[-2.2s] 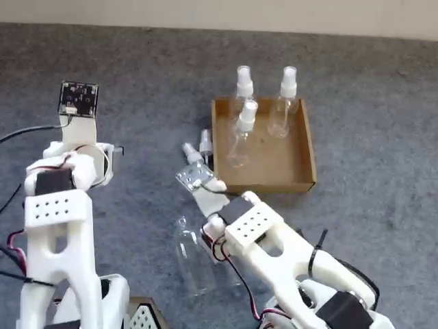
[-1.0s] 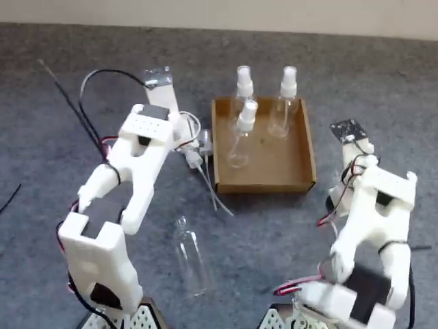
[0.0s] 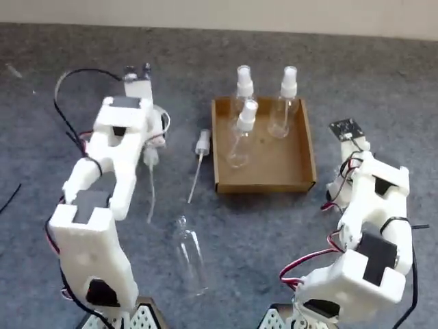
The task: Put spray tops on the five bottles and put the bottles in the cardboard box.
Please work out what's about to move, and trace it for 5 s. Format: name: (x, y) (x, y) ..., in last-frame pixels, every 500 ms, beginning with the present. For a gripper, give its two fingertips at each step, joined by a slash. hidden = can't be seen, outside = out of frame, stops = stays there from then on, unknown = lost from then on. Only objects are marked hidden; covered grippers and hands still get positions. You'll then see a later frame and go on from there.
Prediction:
clear plastic bottle: (353, 207) hidden hidden (380, 182) (383, 180) (351, 175) (267, 229) (203, 263) (161, 263) (152, 264) (162, 266)
clear plastic bottle: (192, 258) (192, 258) (192, 258) (192, 258) (192, 258) (192, 258) (173, 255) (145, 245) (120, 232) (110, 227) (110, 227)
white spray top with tube: (151, 175) (143, 156) (142, 155) (140, 155) (138, 155) (132, 168) (122, 186) hidden hidden hidden hidden
left gripper: (144, 154)/(158, 152) (140, 129)/(155, 131) (142, 127)/(157, 131) (140, 127)/(155, 131) (139, 127)/(154, 131) (133, 132)/(149, 136) (125, 141)/(141, 145) (100, 152)/(117, 155) (63, 163)/(80, 164) (44, 169)/(61, 169) (36, 172)/(54, 171)
right gripper: (335, 197)/(357, 187) (343, 188)/(365, 180) (352, 173)/(374, 168) (364, 173)/(387, 168) (368, 169)/(391, 166) (340, 145)/(364, 143) (293, 171)/(317, 165) (240, 212)/(262, 197) (177, 246)/(197, 222) (153, 261)/(172, 237) (154, 265)/(173, 245)

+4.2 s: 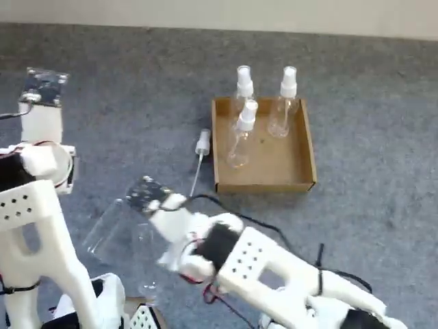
clear plastic bottle: (145, 263) (156, 265) (167, 267) hidden hidden hidden hidden hidden hidden (394, 209) (400, 197)
left gripper: (48, 167)/(65, 167) (41, 170)/(58, 170) (34, 173)/(51, 172) (41, 170)/(59, 169) (59, 164)/(76, 164) (72, 158)/(89, 160) (68, 159)/(85, 160) (64, 159)/(81, 160) (62, 161)/(79, 162) (64, 163)/(81, 164) (68, 161)/(85, 163)
right gripper: (152, 259)/(171, 232) (153, 263)/(172, 240) (154, 267)/(173, 249) (210, 250)/(229, 241) (303, 220)/(322, 221) (380, 197)/(397, 205) (390, 207)/(402, 204) (400, 217)/(407, 202) (399, 224)/(403, 202) (388, 213)/(397, 195) (382, 192)/(402, 181)

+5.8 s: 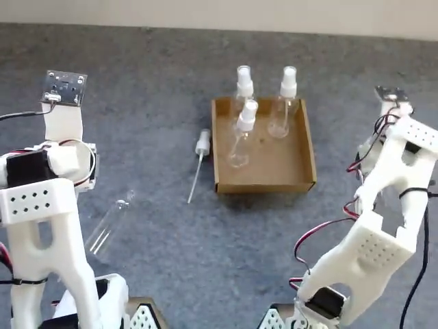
clear plastic bottle: (387, 192) (385, 192) (388, 189) (390, 186) (376, 180) (327, 176) (277, 172) (241, 186) (230, 182) stops
white spray top with tube: hidden hidden hidden hidden hidden hidden (174, 117) (201, 89) (212, 76) (239, 74) (249, 81)
left gripper: (69, 161)/(86, 162) (69, 161)/(86, 162) (69, 161)/(86, 162) (69, 161)/(86, 162) (83, 147)/(101, 150) (125, 106)/(147, 111) (167, 64)/(193, 72) (203, 31)/(233, 38) (217, 15)/(245, 24) (247, 14)/(272, 22) (261, 22)/(286, 31)
right gripper: (368, 180)/(391, 173) (368, 180)/(390, 174) (371, 175)/(394, 170) (374, 170)/(397, 166) (361, 163)/(385, 159) (309, 162)/(338, 154) (256, 161)/(290, 148) (219, 177)/(251, 162) (204, 171)/(235, 155) (206, 167)/(237, 149) (206, 167)/(238, 150)

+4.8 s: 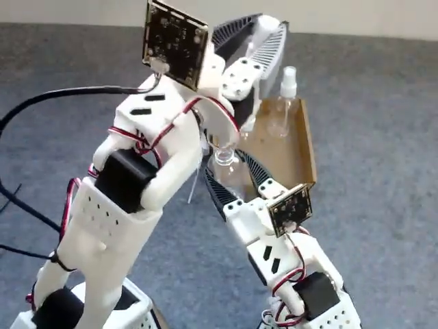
clear plastic bottle: (231, 180) (231, 180) (231, 181) (231, 181) (232, 181) (234, 181) (246, 169) (239, 146) (221, 141) (204, 135) (196, 158)
white spray top with tube: (248, 74) (249, 90) (231, 141) (227, 155) (228, 156) (229, 156) (244, 143) (237, 117) (216, 111) (201, 106) (201, 135)
left gripper: (261, 14)/(286, 23) (261, 34)/(285, 43) (228, 99)/(252, 107) (216, 123)/(244, 132) (209, 120)/(239, 128) (202, 112)/(235, 119) (153, 128)/(191, 134) (152, 150)/(191, 164) (178, 157)/(213, 177) (184, 160)/(216, 183) (176, 154)/(204, 183)
right gripper: (206, 167)/(237, 149) (206, 168)/(239, 151) (207, 170)/(241, 153) (207, 169)/(240, 151) (207, 169)/(238, 151) (206, 169)/(237, 151) (222, 151)/(254, 138) (217, 127)/(253, 115) (199, 124)/(236, 108) (183, 118)/(218, 103) (178, 140)/(214, 123)

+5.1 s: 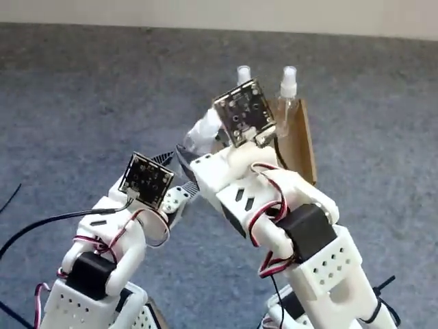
clear plastic bottle: (194, 164) (269, 136) (294, 130) (285, 138) (280, 143) (279, 144) (278, 147) (277, 148) (276, 148) (280, 148) (281, 147)
white spray top with tube: (201, 143) (276, 114) (299, 109) (290, 119) (284, 125) (283, 128) (282, 132) (281, 132) (280, 133) (284, 133) (286, 132)
left gripper: (174, 153)/(201, 182) (145, 148)/(180, 161) (134, 146)/(171, 152) stops
right gripper: (177, 145)/(214, 129) (257, 116)/(288, 108) (283, 108)/(312, 104) (273, 113)/(302, 110) (267, 117)/(296, 114) (266, 120)/(296, 117) (265, 126)/(293, 123) (263, 127)/(292, 123) (262, 129)/(290, 124) (267, 130)/(296, 126) (269, 129)/(298, 125)

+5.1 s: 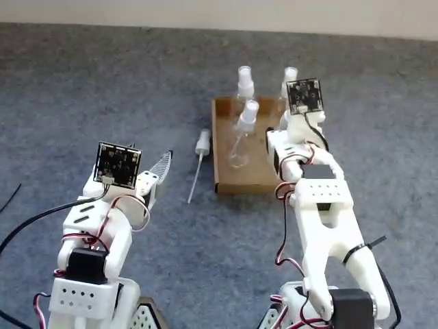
clear plastic bottle: hidden hidden hidden (111, 227) (111, 227) (111, 227) (128, 225) (149, 223) (248, 200) (366, 212) hidden
left gripper: (133, 145)/(171, 151) (133, 145)/(171, 151) (128, 144)/(166, 149) (104, 139)/(144, 141) outside outside outside outside outside (115, 129)/(145, 132) (161, 134)/(189, 139)
right gripper: (269, 128)/(298, 125) (272, 130)/(307, 126) (276, 124)/(317, 120) (262, 117)/(303, 113) (146, 181)/(180, 164) (107, 206)/(141, 202) (115, 208)/(144, 204) (130, 206)/(152, 197) (222, 171)/(245, 159) (348, 185)/(371, 177) (361, 185)/(384, 178)

